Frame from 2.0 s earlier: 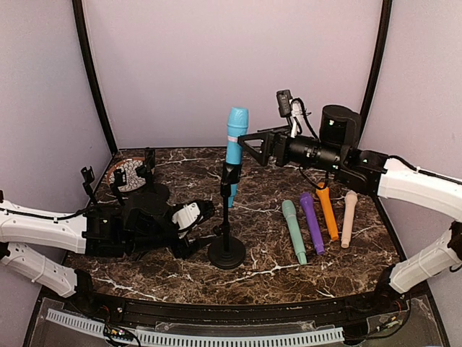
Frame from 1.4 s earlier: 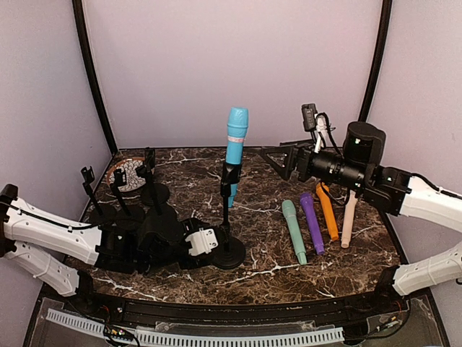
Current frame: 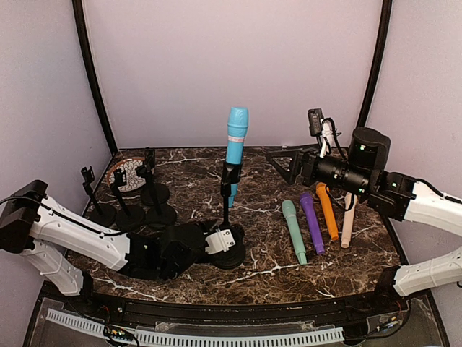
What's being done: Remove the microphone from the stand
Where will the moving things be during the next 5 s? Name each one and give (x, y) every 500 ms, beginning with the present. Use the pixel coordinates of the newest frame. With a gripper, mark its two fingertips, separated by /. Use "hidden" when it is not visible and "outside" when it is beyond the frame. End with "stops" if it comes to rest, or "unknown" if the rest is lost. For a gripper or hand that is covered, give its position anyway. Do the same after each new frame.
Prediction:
blue microphone: (235, 153) (234, 153) (234, 154) (233, 159) (232, 186) stops
black microphone stand: (227, 228) (227, 228) (227, 228) (226, 230) (227, 239) stops
right gripper: (266, 155)/(270, 153) (266, 155)/(270, 153) (265, 156)/(269, 153) (263, 158)/(267, 155) (262, 158)/(266, 155) (259, 161)/(263, 158) (257, 162)/(261, 159) (254, 164)/(258, 161) (249, 163)/(253, 160) (236, 160)/(241, 158) (226, 164)/(232, 161)

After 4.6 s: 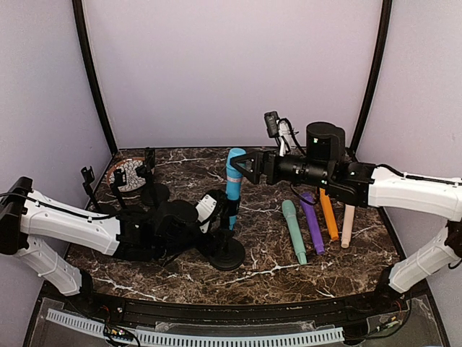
left gripper: (231, 239)/(227, 232) (231, 234)/(227, 228) (229, 234)/(226, 228) (226, 240)/(223, 234) (229, 237)/(226, 231) (228, 234)/(225, 228) (225, 232)/(222, 226) stops
right gripper: (230, 161)/(235, 158) (225, 165)/(231, 162) (222, 170)/(228, 167) (224, 176)/(229, 172) (231, 169)/(237, 165) (231, 161)/(237, 157) (223, 165)/(229, 162) (219, 171)/(225, 167) (219, 174)/(224, 170) (221, 177)/(227, 173) (225, 176)/(231, 172)

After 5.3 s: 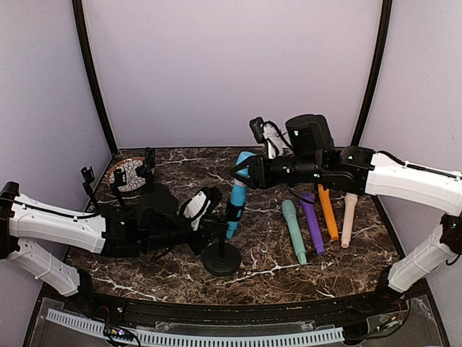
blue microphone: (238, 194) (242, 194) (245, 194) (247, 192) (249, 190) (250, 188) (250, 187) (250, 185) (251, 184) (260, 167) (277, 135)
right gripper: (230, 171)/(236, 168) (236, 175)/(241, 171) (240, 176)/(245, 172) (244, 171)/(249, 167) (246, 169)/(251, 165) (247, 167)/(252, 163) (248, 167)/(253, 162) (249, 166)/(254, 162) (249, 165)/(254, 161) (260, 149)/(265, 145) (281, 117)/(287, 113)

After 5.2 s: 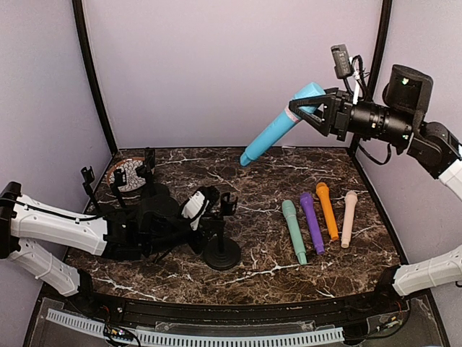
blue microphone: (284, 123) (290, 182) (287, 219) (282, 229) (276, 232) (272, 228) (270, 227) stops
black microphone stand: (222, 238) (193, 208) (188, 193) stops
left gripper: (225, 227)/(222, 221) (196, 194)/(191, 190) (190, 177)/(185, 174) (191, 166)/(187, 159) (170, 163)/(165, 155) (142, 170)/(136, 162) (141, 170)/(135, 162) (135, 161)/(130, 153) (121, 167)/(117, 160) (107, 192)/(101, 185) (105, 205)/(100, 198)
right gripper: (289, 106)/(295, 101) (289, 165)/(295, 161) (282, 201)/(288, 197) (272, 208)/(280, 203) (261, 210)/(273, 206) (256, 207)/(271, 205) (255, 206)/(270, 203) (276, 182)/(284, 177) (317, 173)/(321, 164) (355, 189)/(358, 177) (357, 199)/(362, 185)

